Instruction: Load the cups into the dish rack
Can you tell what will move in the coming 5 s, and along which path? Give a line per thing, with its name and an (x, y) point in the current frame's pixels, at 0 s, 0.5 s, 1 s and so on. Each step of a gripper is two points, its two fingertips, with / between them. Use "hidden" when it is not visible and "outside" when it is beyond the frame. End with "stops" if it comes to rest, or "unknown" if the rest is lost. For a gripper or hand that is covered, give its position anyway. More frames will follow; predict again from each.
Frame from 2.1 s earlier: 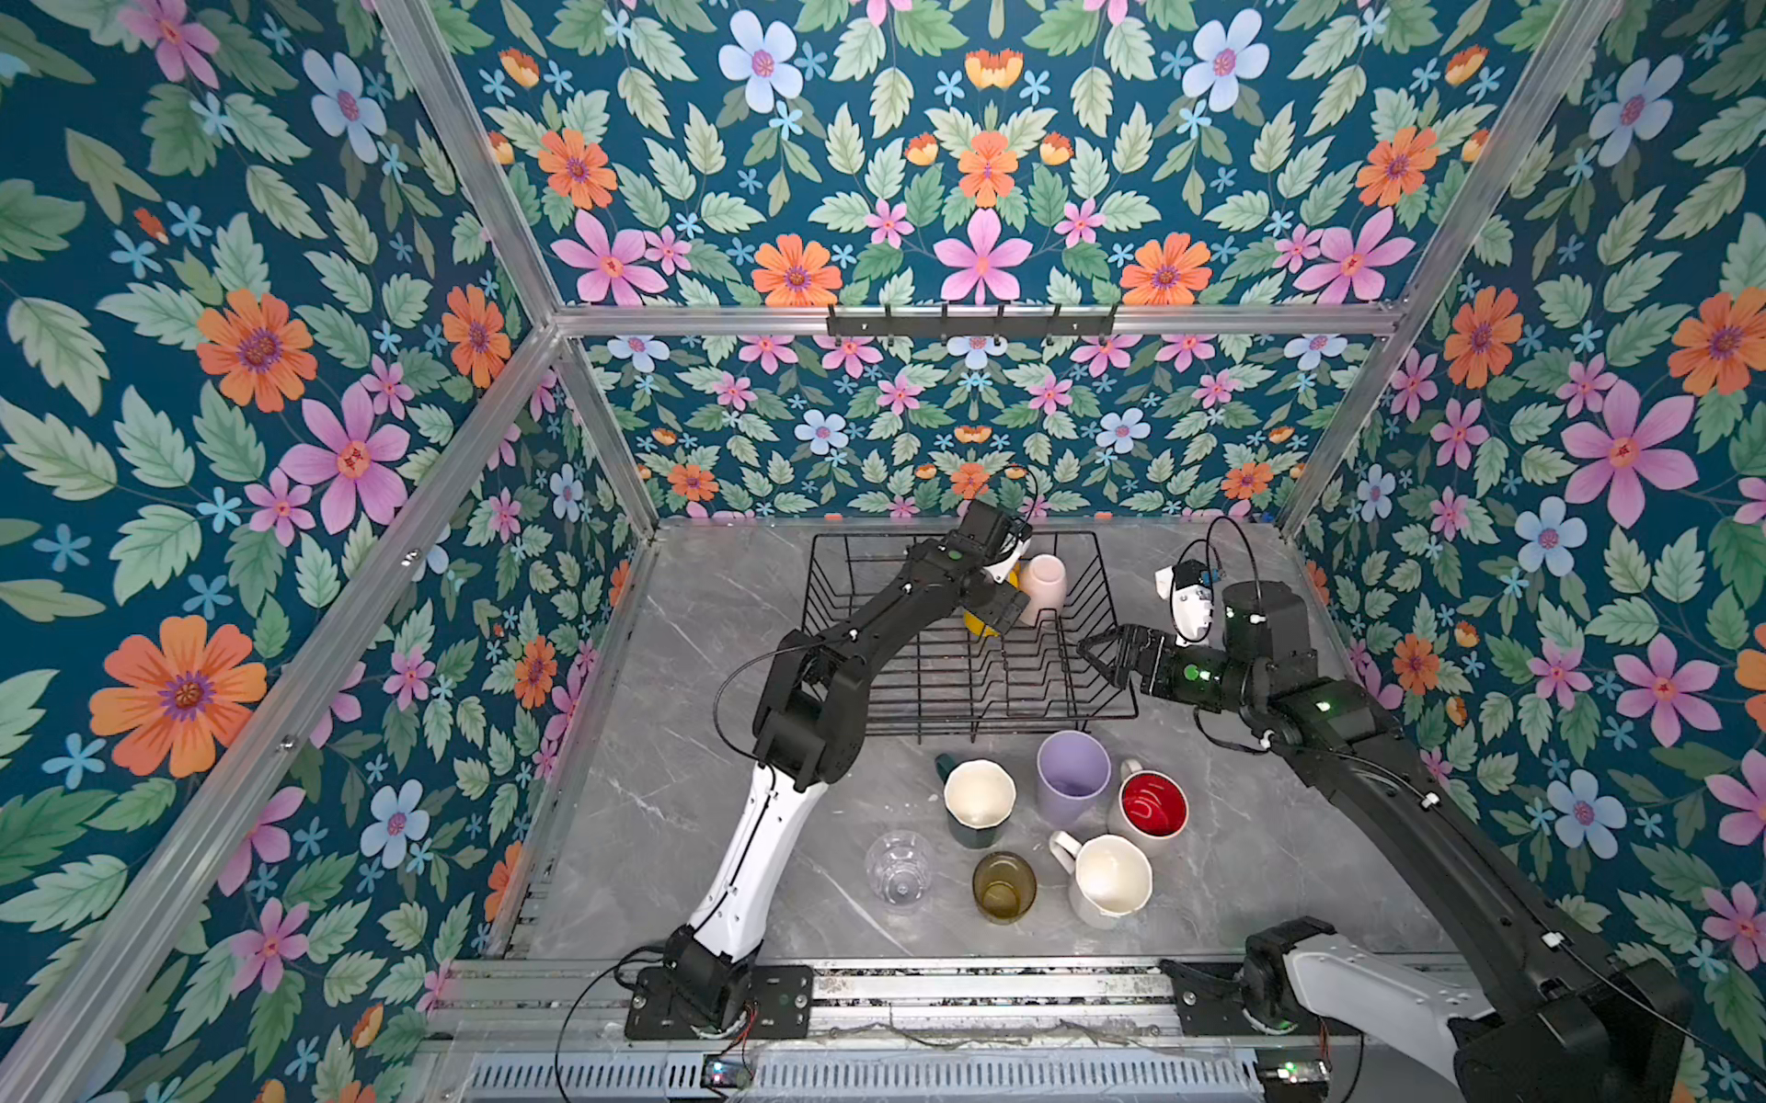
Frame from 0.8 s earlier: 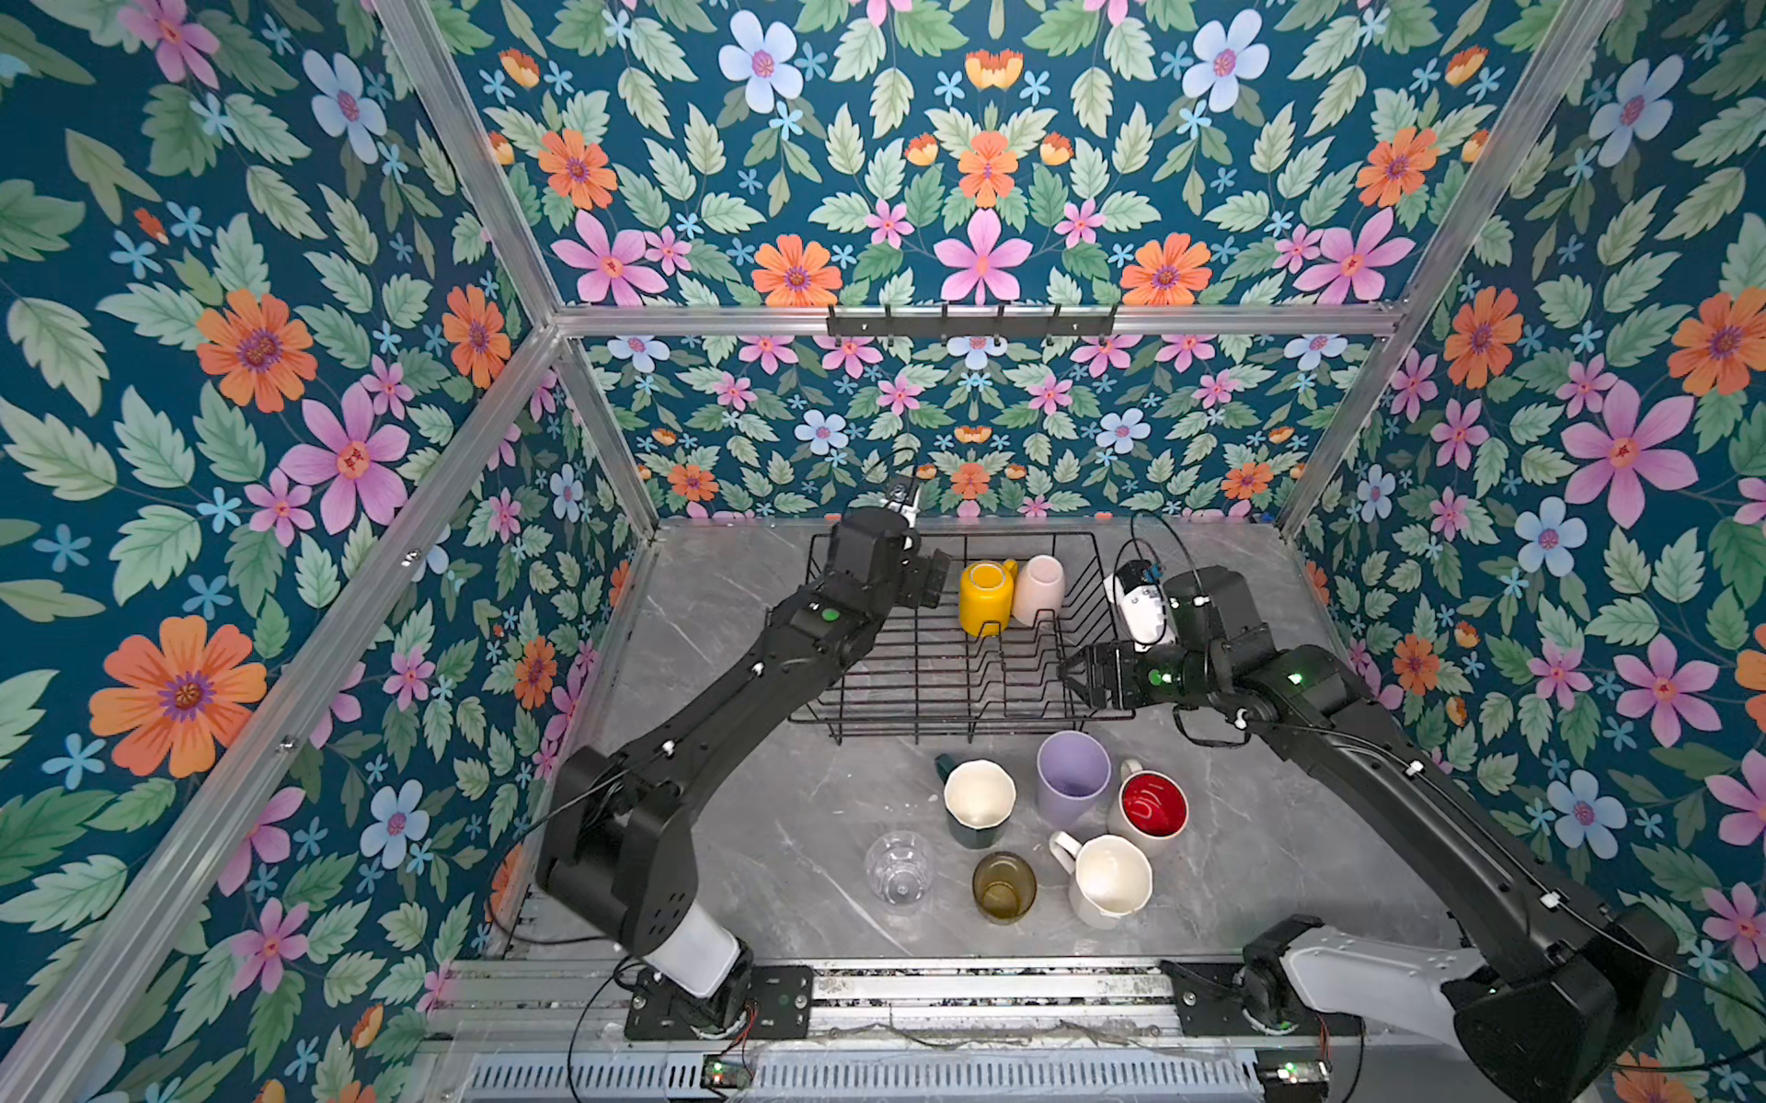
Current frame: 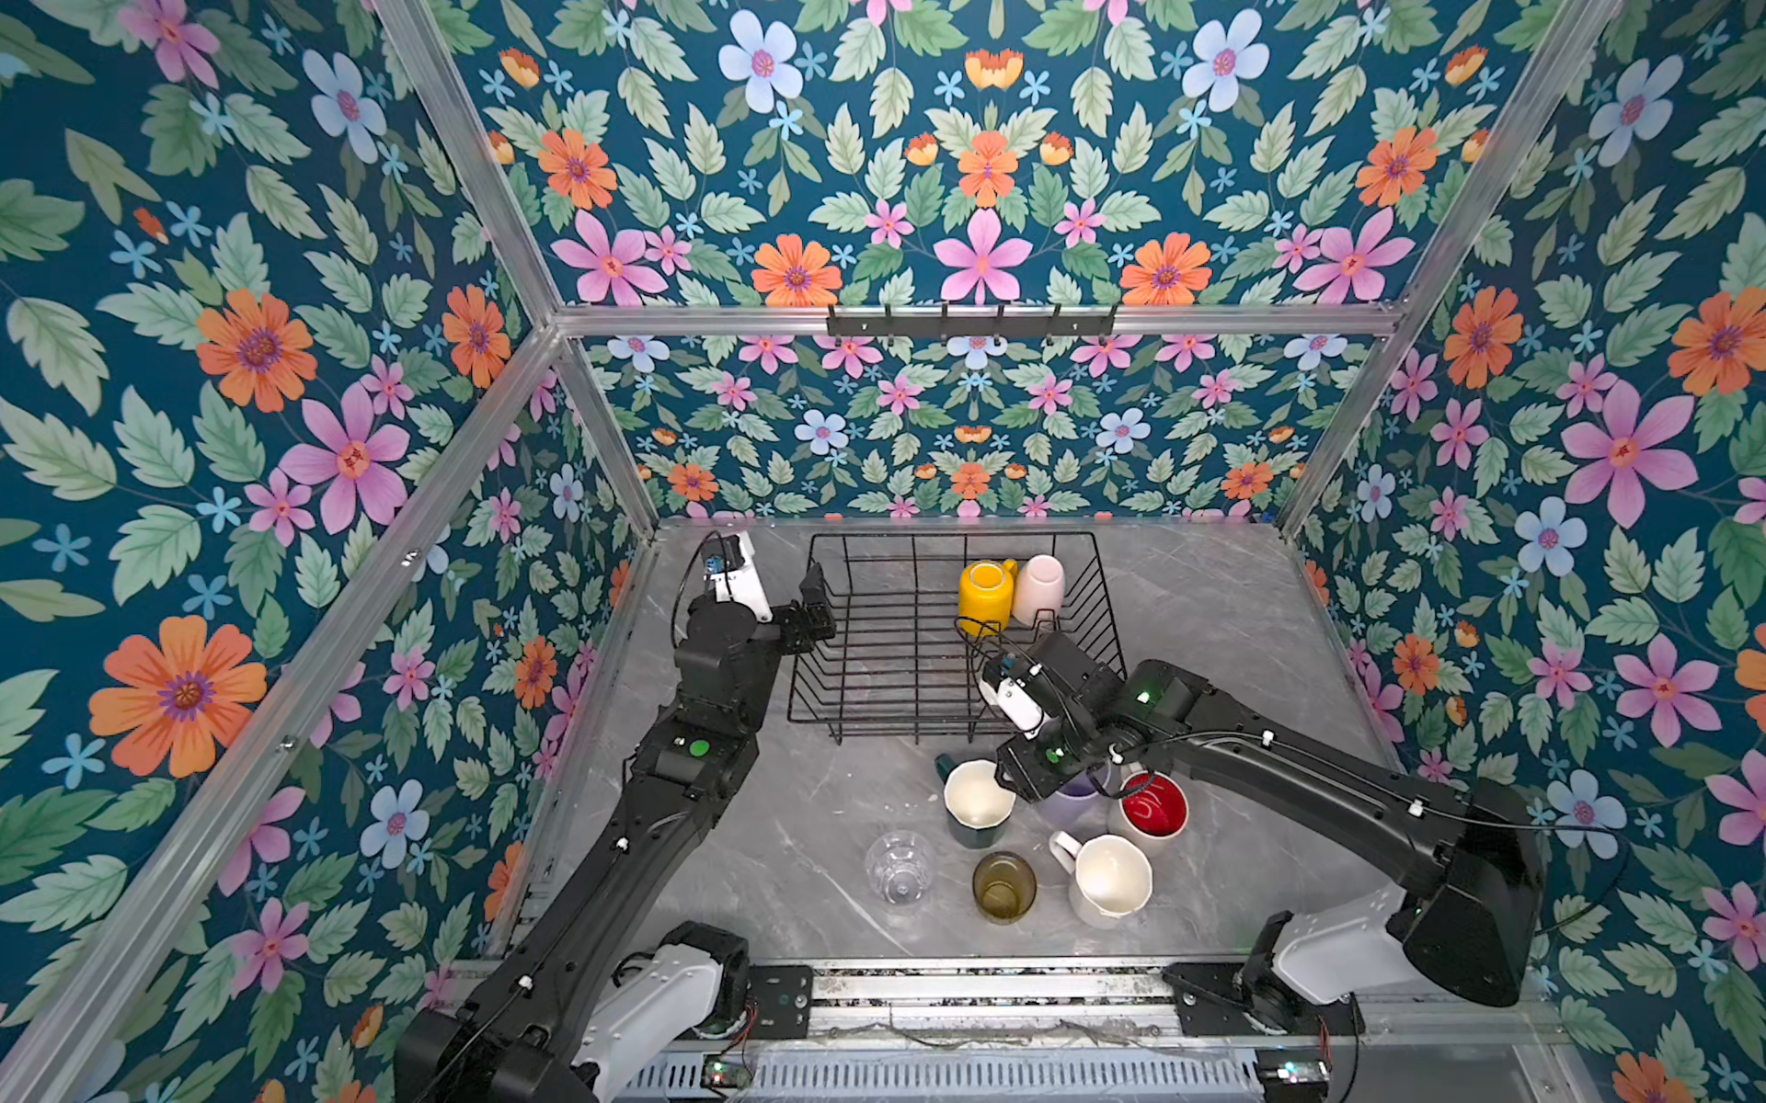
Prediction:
dark green mug with white interior: (977, 802) (974, 802) (969, 802) (967, 794) (981, 776) (1015, 699) (1020, 641) (1004, 627) (986, 646) (962, 649) (935, 649)
robot's left gripper: (741, 579)/(818, 569) (727, 584)/(804, 571) (721, 586)/(799, 574) (713, 588)/(793, 575) (697, 590)/(775, 568) (733, 583)/(805, 569) (860, 585)/(905, 615) (906, 599)/(920, 650) (910, 604)/(918, 660) (913, 615)/(915, 676) (916, 618)/(915, 682)
robot's right gripper: (1000, 781)/(1028, 762) (987, 785)/(1013, 767) (981, 785)/(997, 773) (986, 772)/(989, 769) (1002, 757)/(1006, 754) (1046, 697)/(1050, 695) (1053, 629)/(1055, 629) (1038, 617)/(1039, 616) (1010, 634)/(1011, 631) (989, 624)/(990, 621) (956, 629)/(956, 626)

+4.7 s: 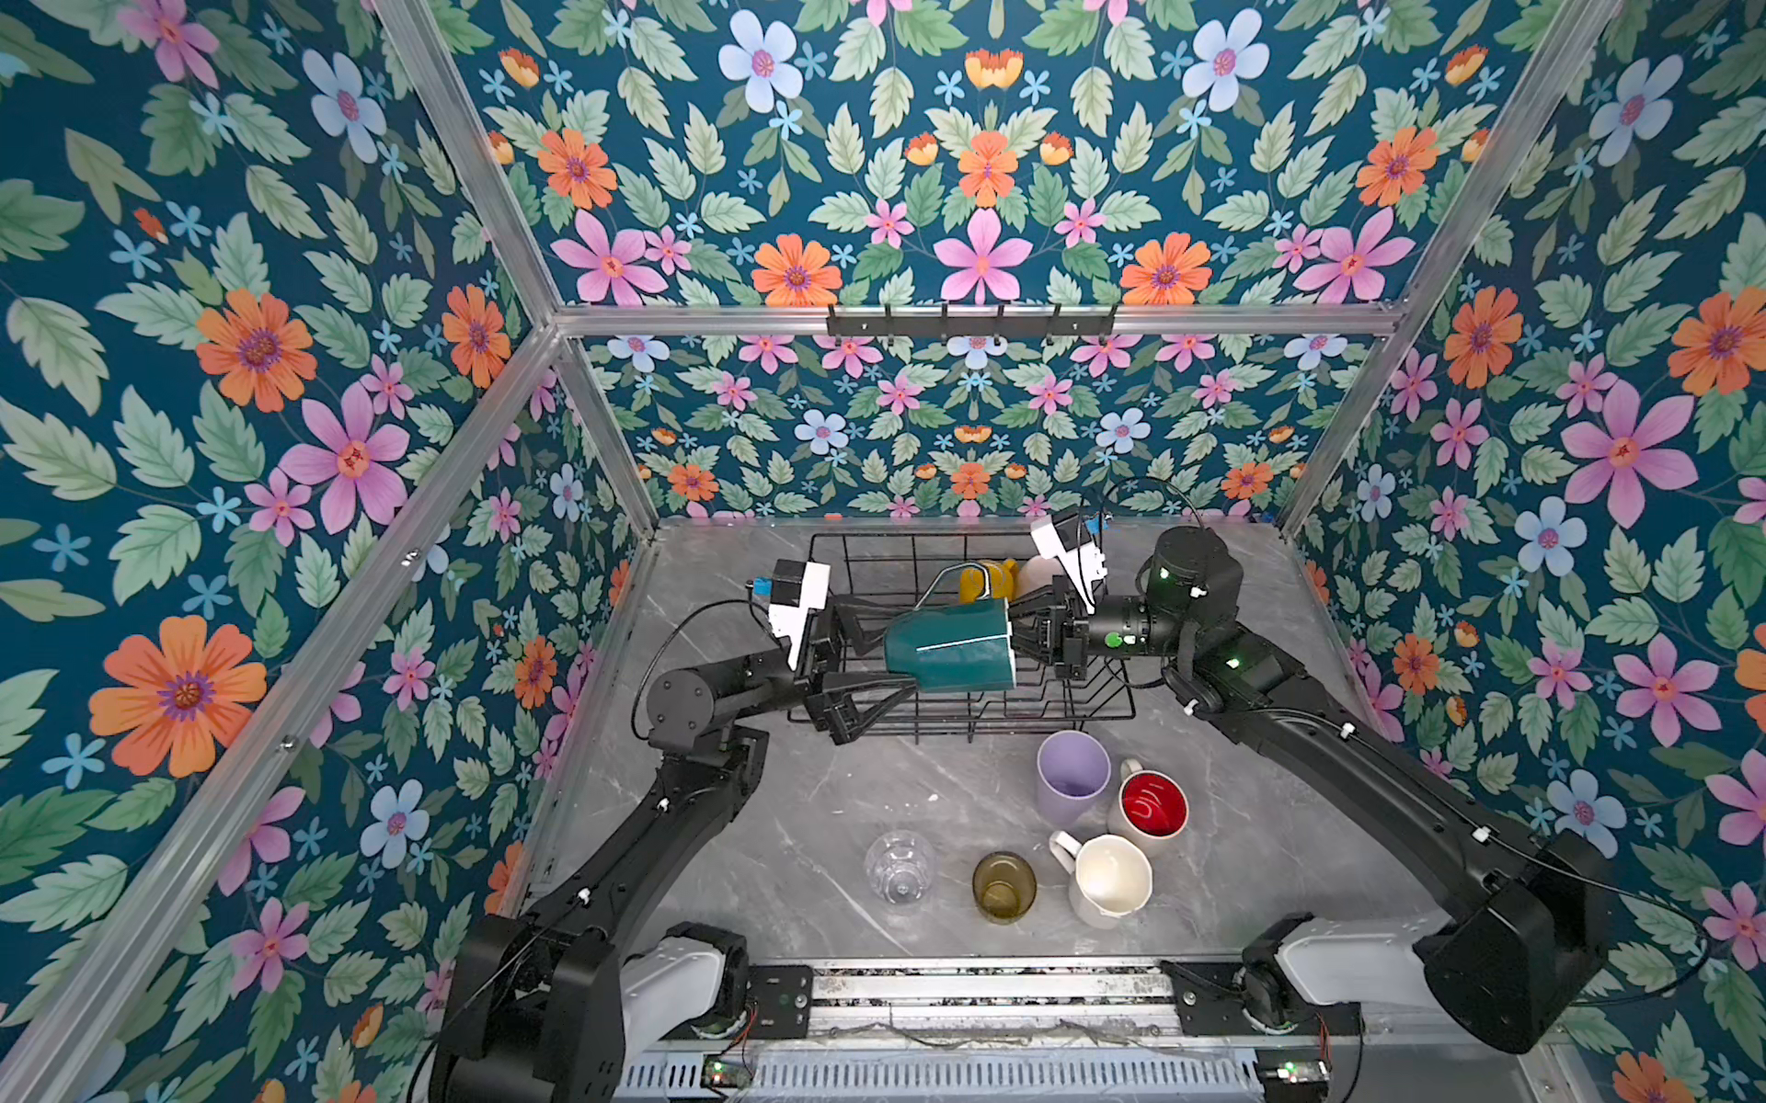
dark green mug with white interior: (952, 645) (924, 651) (912, 648) (906, 648) (906, 642) (911, 615) (934, 596) (963, 610) (974, 623) (980, 636) (987, 645)
robot's left gripper: (914, 616)/(915, 679) (916, 620)/(915, 683) (917, 627)/(915, 686) (917, 629)/(914, 680) (917, 628)/(914, 681) (907, 585)/(925, 630) (916, 580)/(954, 610) (940, 594)/(980, 629) (960, 601)/(992, 645) (969, 609)/(995, 655) (977, 627)/(1000, 672)
robot's right gripper: (976, 624)/(977, 621) (946, 629)/(946, 626) (931, 629)/(932, 626) (929, 630)/(929, 627) (935, 633)/(937, 621) (994, 631)/(1020, 604) (1072, 614)/(1125, 617) (1093, 619)/(1149, 627) (1100, 626)/(1156, 634) stops

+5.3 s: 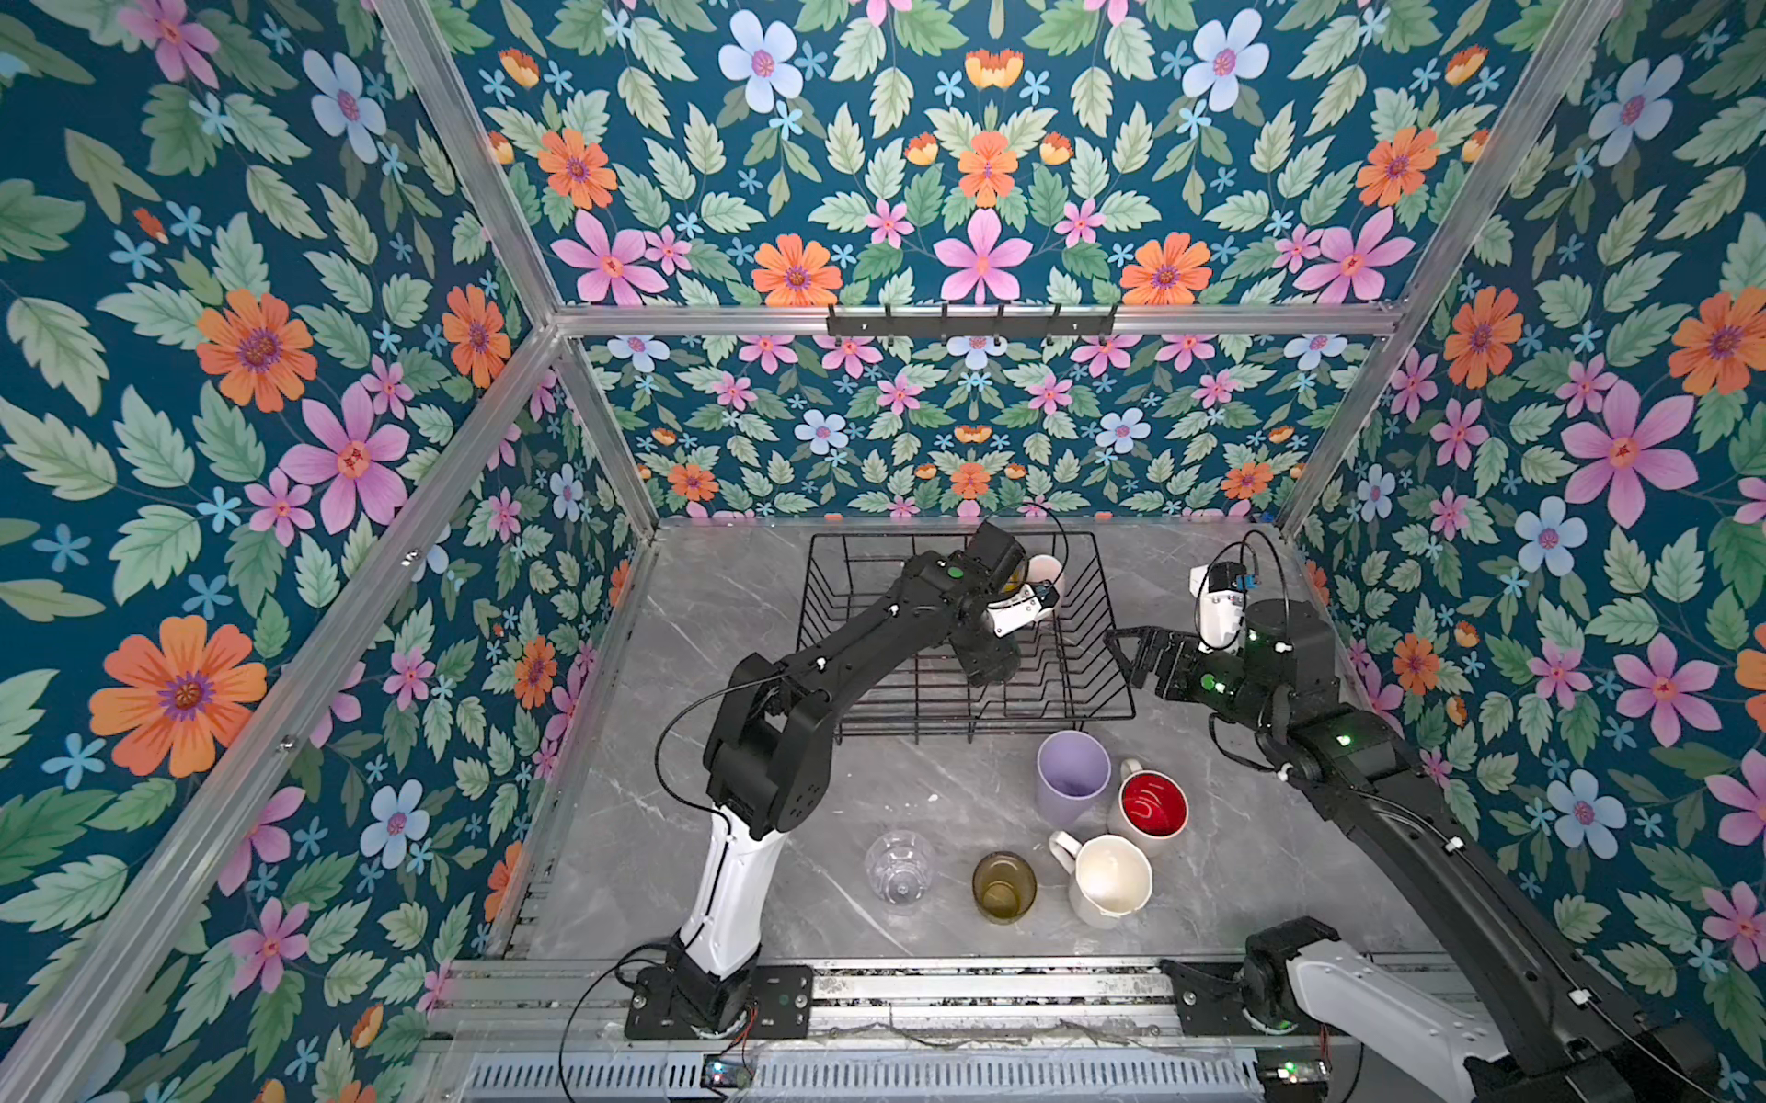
clear glass: (900, 869) (900, 869) (900, 869) (900, 869) (900, 869) (900, 869) (900, 869) (900, 869) (901, 866) (923, 831) (989, 709)
robot's left gripper: (981, 631)/(1003, 676) (982, 635)/(1006, 677) (985, 632)/(1011, 677) (983, 622)/(1014, 676) (975, 600)/(1012, 654) (863, 550)/(928, 580) (743, 576)/(821, 572) (692, 599)/(772, 581) (664, 616)/(745, 590) (650, 626)/(729, 593) (734, 592)/(810, 591)
robot's right gripper: (1106, 636)/(1162, 645) (1107, 637)/(1162, 647) (1104, 638)/(1159, 649) (1106, 638)/(1160, 649) (1107, 634)/(1162, 644) (1064, 653)/(1116, 648) (956, 783)/(994, 756) (918, 852)/(946, 828) (922, 853)/(932, 845) (936, 826)/(939, 823) (1032, 692)/(1035, 692)

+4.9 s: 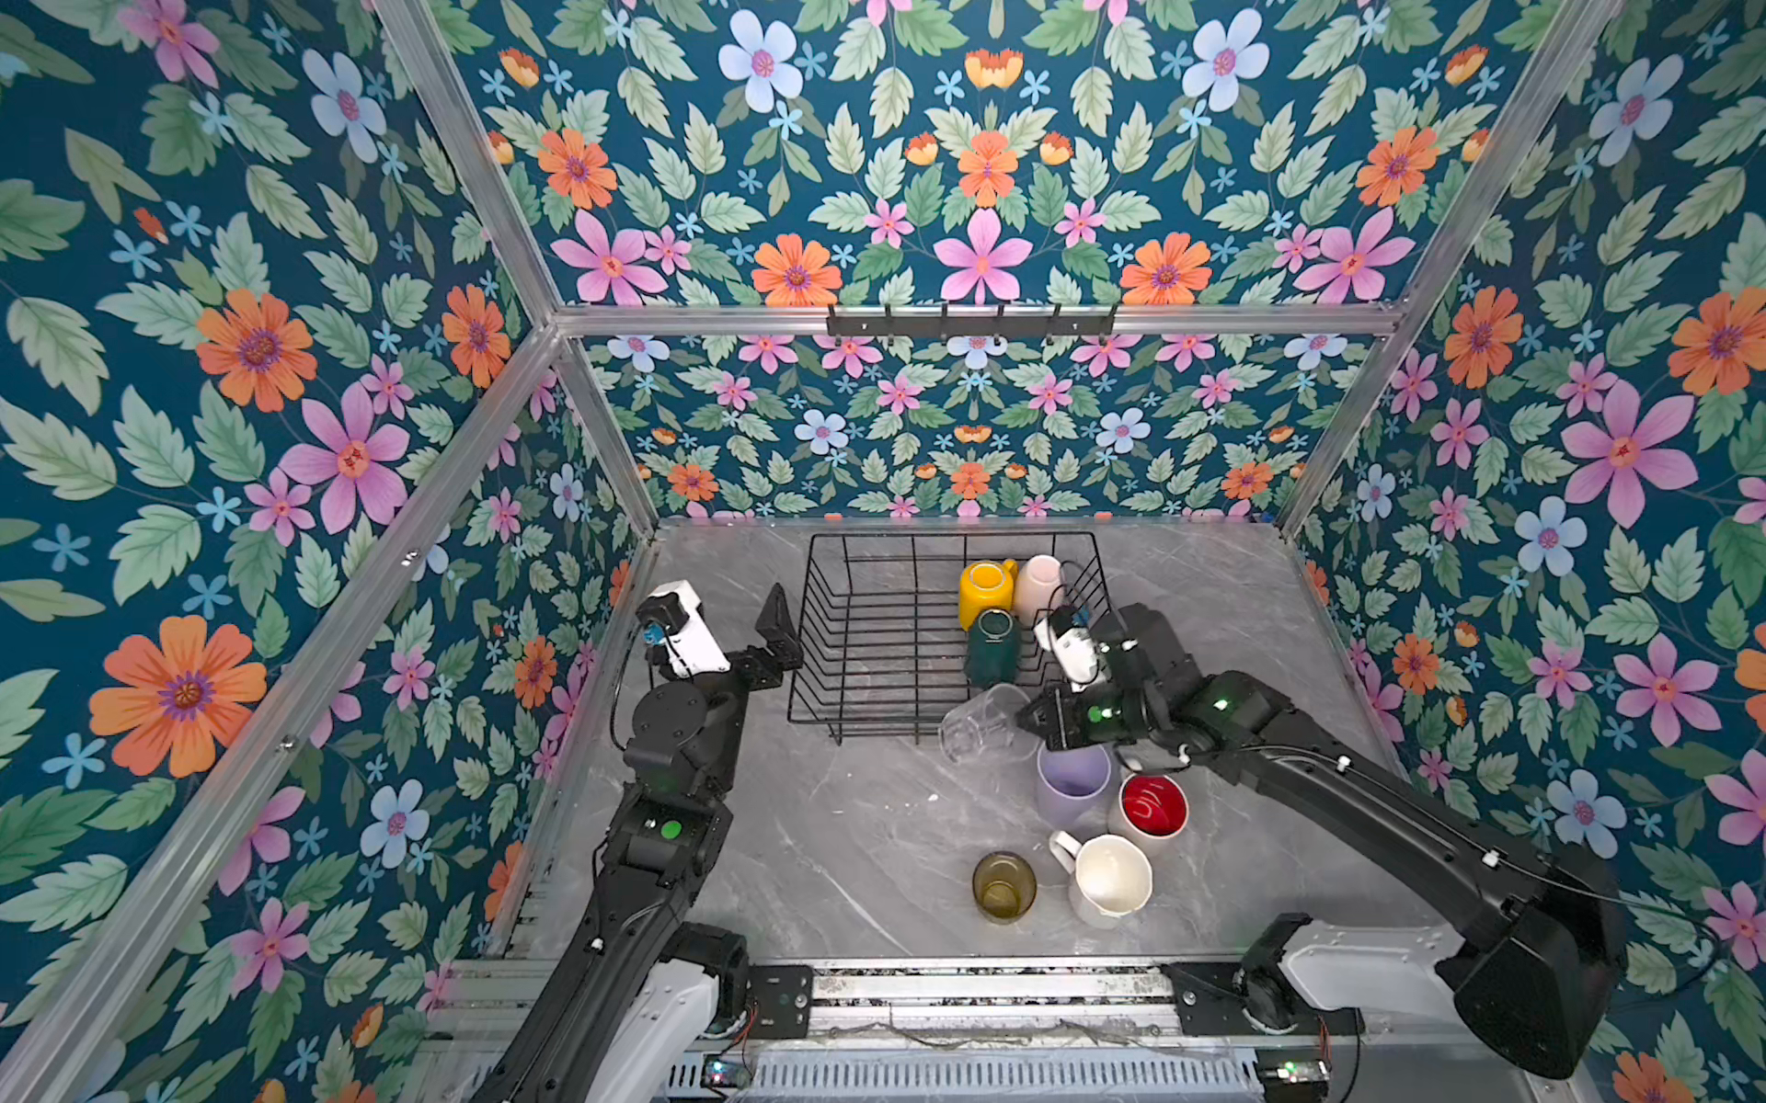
clear glass: (985, 725) (1004, 642) (997, 614) (967, 632) (936, 643) (914, 645) (906, 644) (910, 645) (891, 595) (862, 549) (857, 555)
robot's left gripper: (705, 601)/(782, 589) (866, 589)/(910, 638) (898, 607)/(923, 669) (905, 612)/(924, 680) (909, 616)/(925, 687) (911, 620)/(924, 686) (912, 627)/(921, 672) (911, 624)/(921, 674) (890, 588)/(915, 632) (848, 549)/(891, 566) (840, 561)/(886, 570)
robot's right gripper: (1017, 719)/(1020, 719) (1054, 618)/(1055, 619) (1002, 614)/(1003, 614) (985, 627)/(985, 627) (958, 632)/(958, 632) (935, 634)/(935, 634) (926, 631)/(926, 631) (925, 634)/(925, 634) (977, 611)/(986, 616) (1045, 617)/(1092, 616) (1061, 626)/(1115, 621)

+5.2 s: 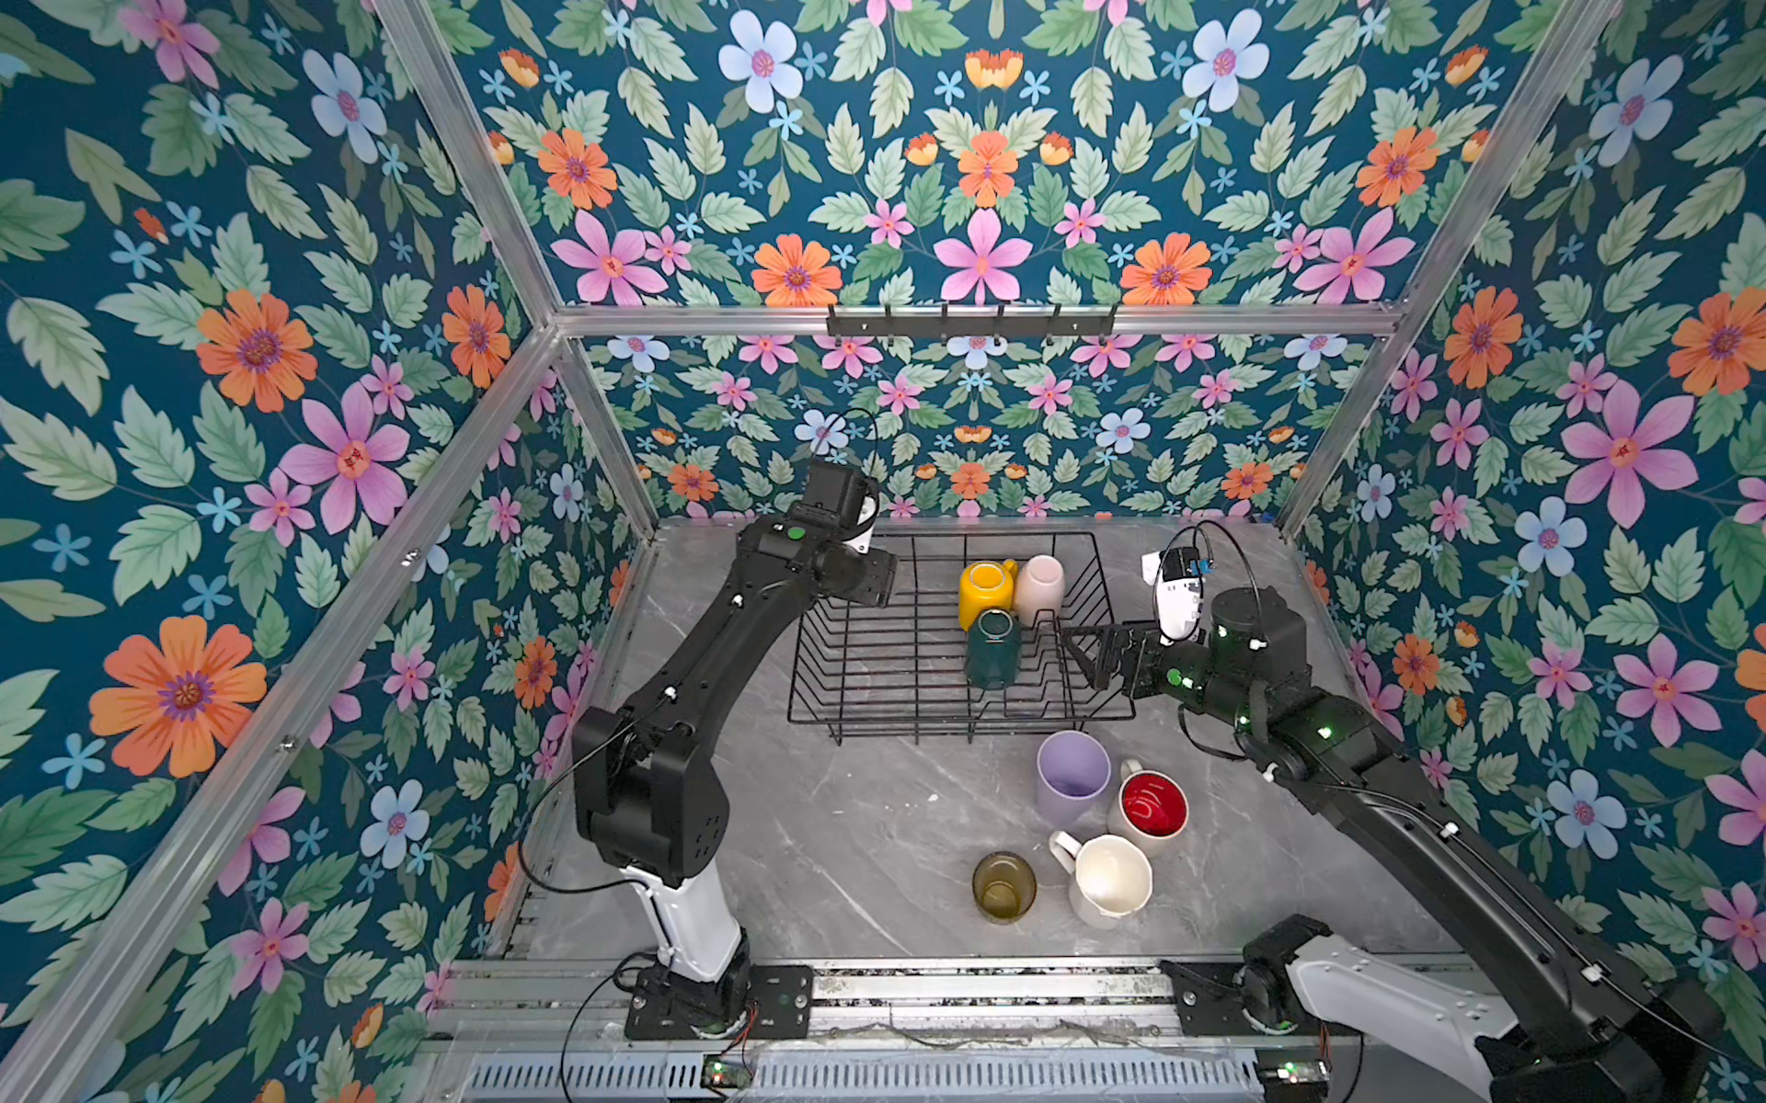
robot's left gripper: (843, 573)/(889, 583) (843, 601)/(886, 614) (841, 609)/(882, 622) (838, 606)/(878, 618) (837, 601)/(879, 612) (831, 593)/(888, 607) (819, 554)/(884, 565) (843, 642)/(906, 652) (914, 749)/(962, 762) (966, 839)/(999, 853) (977, 871)/(1006, 883)

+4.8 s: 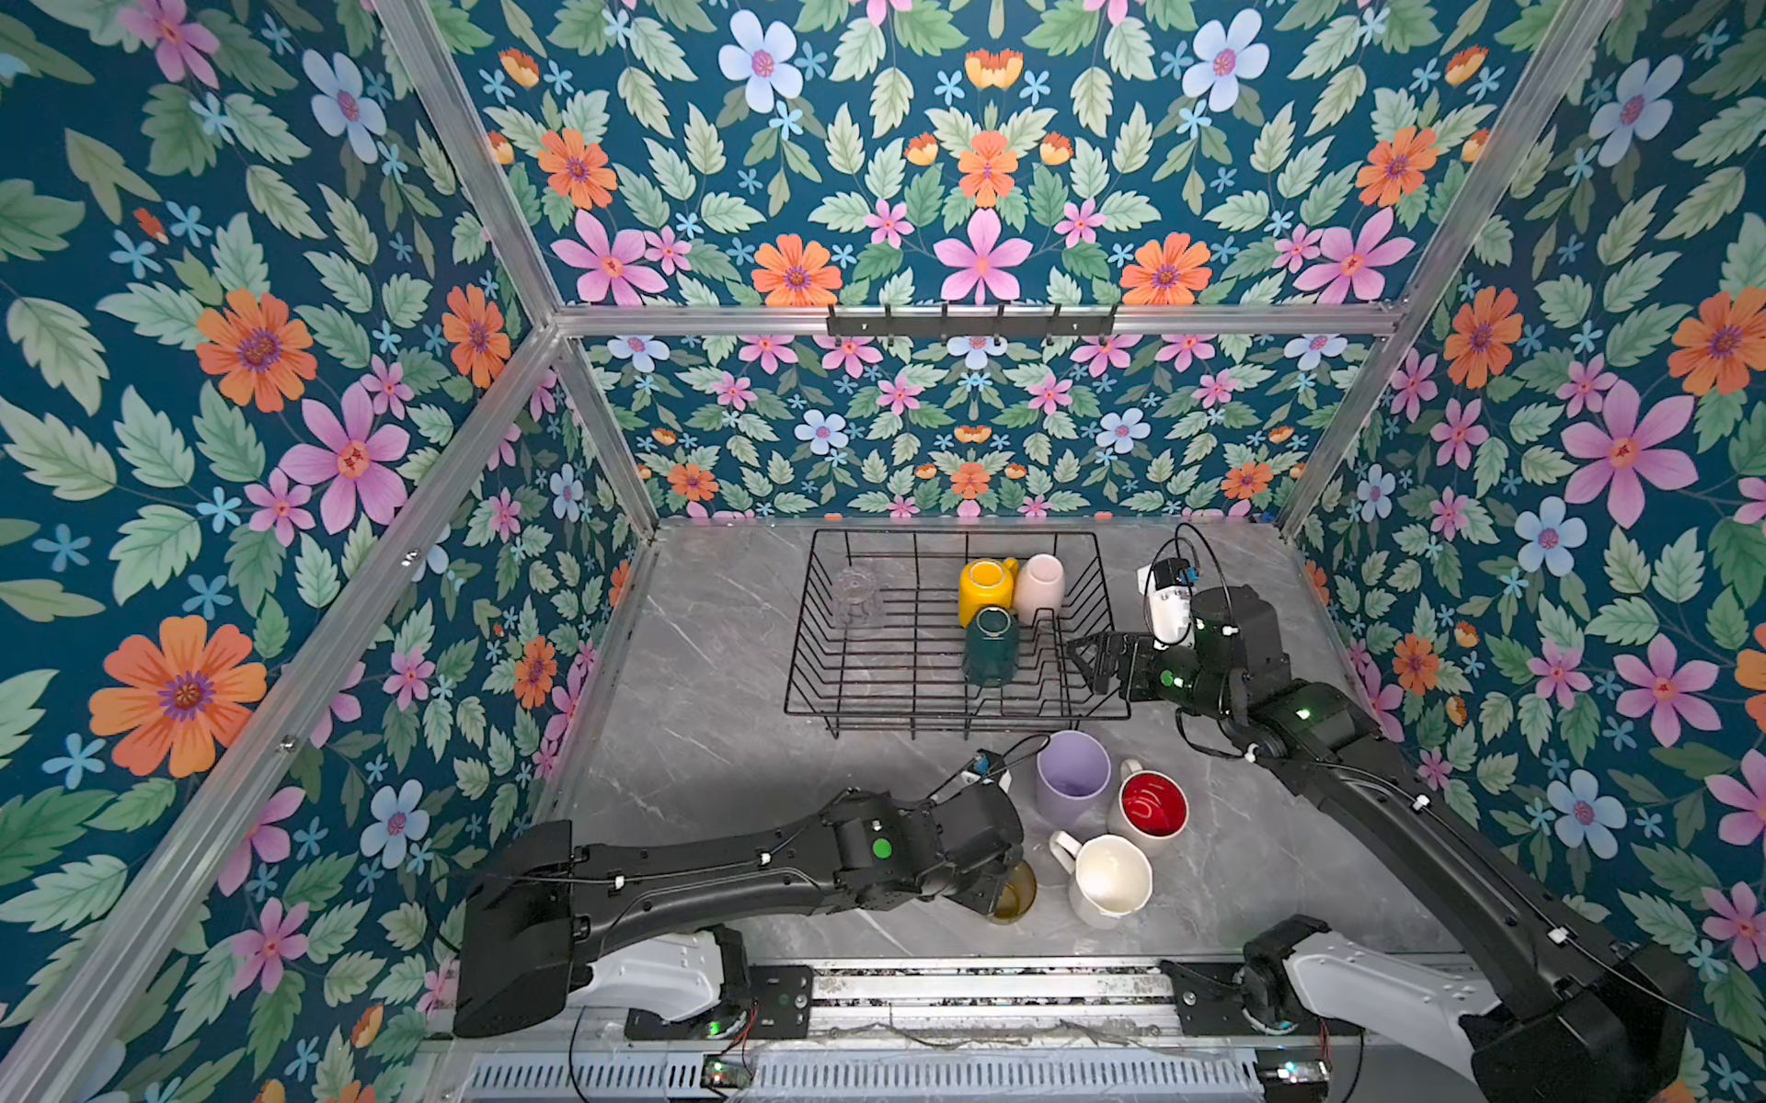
amber glass: (1004, 885) (1003, 887) (1002, 889) (992, 872) (917, 722) (900, 638) (935, 642) (957, 651) stops
robot's left gripper: (978, 864)/(1007, 877) (974, 879)/(1003, 892) (975, 885)/(993, 894) (968, 868)/(972, 870) (894, 707)/(898, 708) (879, 624)/(882, 625) (919, 631)/(921, 632) (937, 631)/(938, 633) stops
robot's right gripper: (1069, 647)/(1127, 648) (1072, 652)/(1131, 653) (1077, 654)/(1135, 657) (1078, 654)/(1137, 657) (1068, 642)/(1119, 640) (1036, 622)/(1062, 607) (1025, 620)/(1034, 600) (1009, 634)/(1014, 611) (989, 664)/(982, 633) (974, 661)/(968, 635) (962, 664)/(956, 642)

